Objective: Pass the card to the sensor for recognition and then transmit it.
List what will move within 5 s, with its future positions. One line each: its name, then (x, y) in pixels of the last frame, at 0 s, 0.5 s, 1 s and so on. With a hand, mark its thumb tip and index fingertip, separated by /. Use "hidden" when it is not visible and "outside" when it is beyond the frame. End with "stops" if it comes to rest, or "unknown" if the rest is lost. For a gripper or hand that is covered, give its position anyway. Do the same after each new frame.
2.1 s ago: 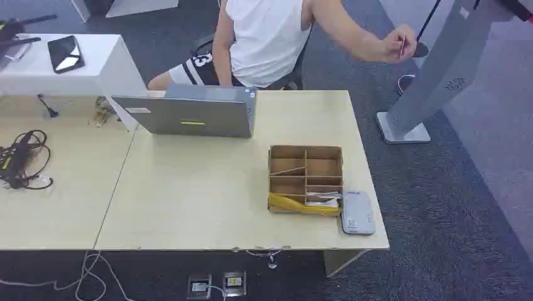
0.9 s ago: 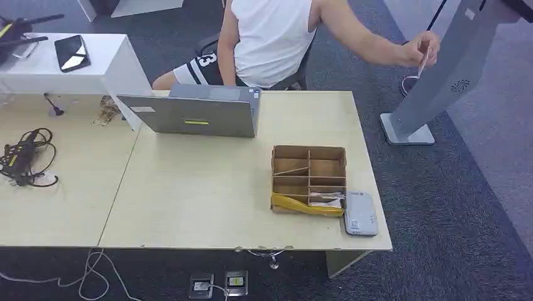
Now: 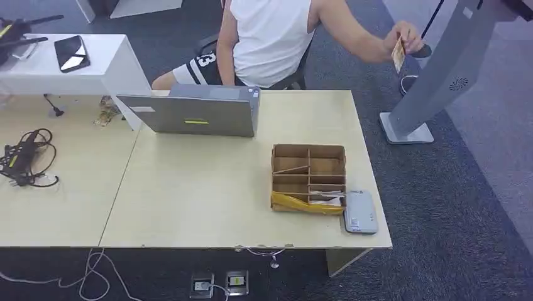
yellow printed card: (398, 54) (397, 53) (381, 86) (348, 112) (342, 108) hidden hidden (392, 154) (388, 184) (383, 208) (375, 211)
hand (human) on the left: (396, 41)/(404, 38) (384, 43)/(390, 39) (366, 72)/(377, 72) (340, 100)/(348, 101) (324, 96)/(329, 98) (283, 85)/(276, 87) (281, 92)/(272, 96) (281, 94)/(272, 99) stops
right hand (robot): outside outside (383, 104)/(386, 39) (351, 119)/(337, 68) (340, 109)/(338, 94) (344, 113)/(342, 99) (360, 125)/(357, 114) (386, 151)/(388, 137) (388, 188)/(389, 174) (382, 212)/(381, 200) (373, 215)/(371, 202)

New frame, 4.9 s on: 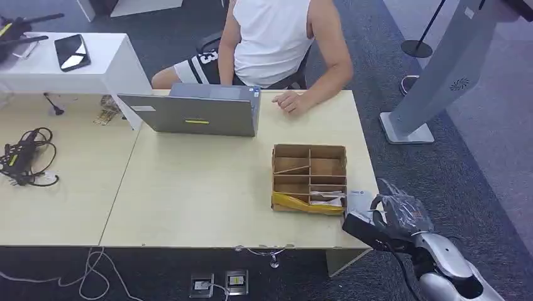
yellow printed card: (377, 211) (364, 211) (354, 221) (355, 219) (357, 216) (374, 190) (394, 134) (383, 85) (365, 88) (310, 121) (302, 132)
hand (human) on the left: (281, 96)/(272, 101) (281, 96)/(272, 101) (281, 96)/(272, 102) (280, 97)/(271, 103) (280, 97)/(271, 103) (280, 97)/(272, 103) (304, 91)/(299, 97) (362, 76)/(363, 83) (360, 85)/(361, 95) (316, 115)/(320, 121) (313, 131)/(318, 136)
right hand (robot): (376, 215)/(374, 202) (361, 215)/(359, 203) (351, 225)/(347, 215) (352, 222)/(348, 212) (353, 219)/(349, 210) (371, 193)/(368, 183) (392, 138)/(394, 126) (383, 91)/(387, 76) (367, 94)/(371, 74) (360, 111)/(369, 65) (356, 106)/(361, 42)

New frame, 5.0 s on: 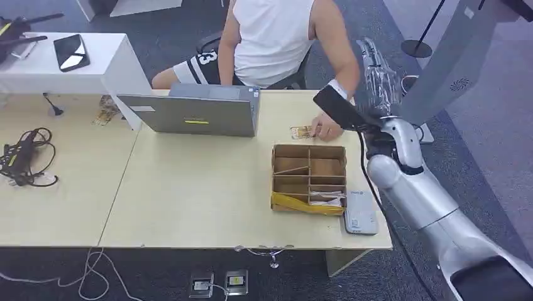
right hand (robot): (356, 106)/(361, 42) (346, 188)/(342, 126) (343, 211)/(352, 165) (341, 208)/(350, 160) (340, 205)/(347, 158) (335, 208)/(342, 165) (328, 207)/(336, 170) (329, 203)/(334, 180) (331, 197)/(324, 193) (339, 179)/(332, 175) (361, 140)/(356, 130)

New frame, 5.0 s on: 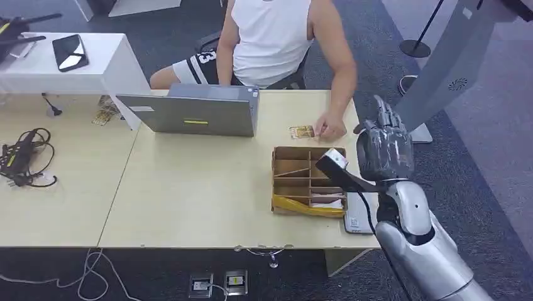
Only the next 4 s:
brownish card: hidden (341, 95) (317, 98) hidden (301, 143) (301, 141) (331, 136) (333, 179) (322, 189)
hand (human) on the left: (316, 133)/(320, 136) (336, 90)/(341, 100) (321, 94)/(324, 102) (322, 110)/(327, 116) (306, 136)/(310, 144) (306, 136)/(310, 142) (336, 126)/(335, 132) (336, 171)/(333, 179) (328, 182)/(325, 190)
right hand (robot): (361, 140)/(356, 130) (350, 93)/(345, 78) (321, 96)/(320, 83) (325, 109)/(326, 66) (349, 80)/(381, 2) (414, 68)/(503, 2) outside outside outside

